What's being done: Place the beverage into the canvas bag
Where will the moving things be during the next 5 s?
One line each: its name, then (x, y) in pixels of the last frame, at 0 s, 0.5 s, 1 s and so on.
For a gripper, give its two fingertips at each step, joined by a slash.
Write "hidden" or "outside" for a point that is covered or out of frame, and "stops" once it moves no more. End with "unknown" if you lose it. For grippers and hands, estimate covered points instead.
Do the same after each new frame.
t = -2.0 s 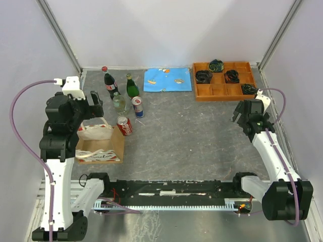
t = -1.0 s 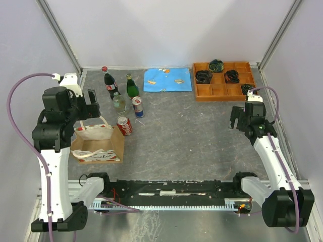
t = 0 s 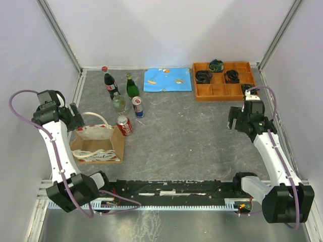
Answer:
canvas bag: (97, 143) (97, 143) (97, 141) (76, 107) (103, 88) (150, 91) (184, 111) (193, 127) (194, 134) (192, 137) (192, 137)
robot's left gripper: (65, 134)/(81, 126) (66, 139)/(80, 134) (79, 141)/(79, 141) (54, 95)/(54, 95) (69, 70)/(69, 70) (147, 61)/(147, 61) (179, 89)/(179, 89) (186, 112)/(186, 112) (183, 114)/(188, 121) (167, 93)/(179, 101) (160, 115)/(173, 119)
robot's right gripper: (230, 124)/(248, 127) (231, 122)/(249, 125) (231, 123)/(250, 126) (233, 122)/(251, 125) (233, 122)/(252, 125) (234, 122)/(253, 126) (241, 113)/(261, 118) (244, 119)/(265, 124) (243, 120)/(264, 125) (229, 119)/(247, 121) (216, 115)/(231, 115)

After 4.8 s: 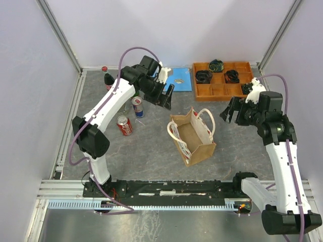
canvas bag: (192, 137) (192, 137) (192, 137) (192, 137) (185, 137) (178, 137) (174, 138) stops
robot's left gripper: (158, 105)/(171, 110) (165, 120)/(178, 123) (169, 120)/(178, 121) (175, 121)/(175, 121) (170, 122)/(170, 122) (161, 120)/(161, 120) (160, 119)/(161, 120) (162, 97)/(173, 105) (114, 71)/(131, 73) (91, 74)/(110, 71) (95, 77)/(112, 74)
robot's right gripper: (220, 114)/(236, 115) (205, 116)/(220, 114) (204, 114)/(220, 112) (212, 114)/(230, 112) (220, 117)/(239, 116) (220, 118)/(239, 116) (220, 117)/(240, 116) (220, 117)/(240, 116) (220, 118)/(240, 116) (220, 118)/(239, 117) (218, 118)/(237, 117)

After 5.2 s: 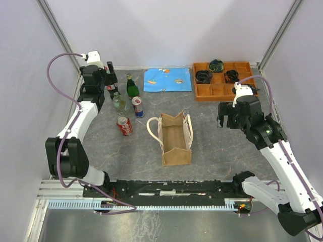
cola bottle with red cap: (111, 85) (111, 85) (111, 85) (111, 85) (111, 85) (110, 86) (108, 83) (107, 84) (105, 87) (115, 81) (126, 75)
robot's left gripper: (95, 75)/(113, 72) (100, 79)/(116, 76) (101, 77)/(116, 74) (103, 76)/(114, 74) (104, 76)/(113, 74) (104, 79)/(113, 78) (100, 72)/(110, 71) (100, 79)/(109, 77) (96, 76)/(106, 75) (107, 66)/(118, 66) (124, 49)/(136, 51)
robot's right gripper: (218, 118)/(237, 117) (218, 119)/(237, 117) (217, 118)/(236, 117) (217, 117)/(236, 116) (217, 116)/(236, 115) (216, 116)/(235, 114) (214, 115)/(233, 114) (214, 115)/(233, 114) (213, 115)/(231, 113) stops

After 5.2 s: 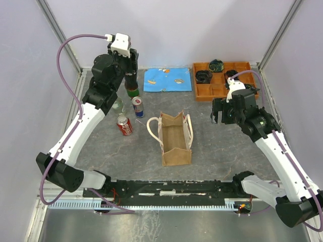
cola bottle with red cap: (130, 72) (143, 78) (168, 102) (176, 119) (177, 120) (179, 121) (179, 124) stops
robot's left gripper: (126, 50)/(138, 53) (140, 58)/(151, 62) (174, 86)/(183, 92) (179, 104)/(186, 111) (179, 105)/(187, 111) (181, 107)/(188, 113) (180, 103)/(192, 112) (169, 80)/(185, 88) (110, 77)/(128, 76) (99, 98)/(115, 95) (106, 98)/(121, 96)

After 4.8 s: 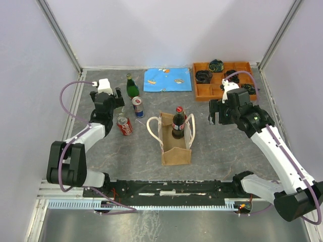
clear glass bottle: (117, 104) (117, 104) (117, 104) (115, 96) (117, 86) (140, 87) (157, 97) (165, 115) (169, 127) (169, 131) (168, 131)
robot's left gripper: (103, 97)/(119, 95) (109, 99)/(121, 97) (110, 99)/(120, 98) (107, 93)/(118, 92) (104, 75)/(116, 74) (128, 70)/(140, 71) (152, 82)/(162, 85) (162, 101)/(172, 104) (165, 115)/(174, 121) (168, 118)/(177, 126) (167, 120)/(175, 128)

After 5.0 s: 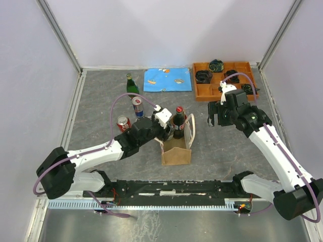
robot's left gripper: (167, 120)/(175, 128) (166, 120)/(174, 127) (168, 122)/(175, 129) (168, 121)/(177, 130) (171, 122)/(174, 126) (166, 118)/(175, 127) (165, 108)/(178, 119) (133, 81)/(150, 84) (123, 88)/(139, 88) (123, 85)/(138, 85) (124, 84)/(138, 83)

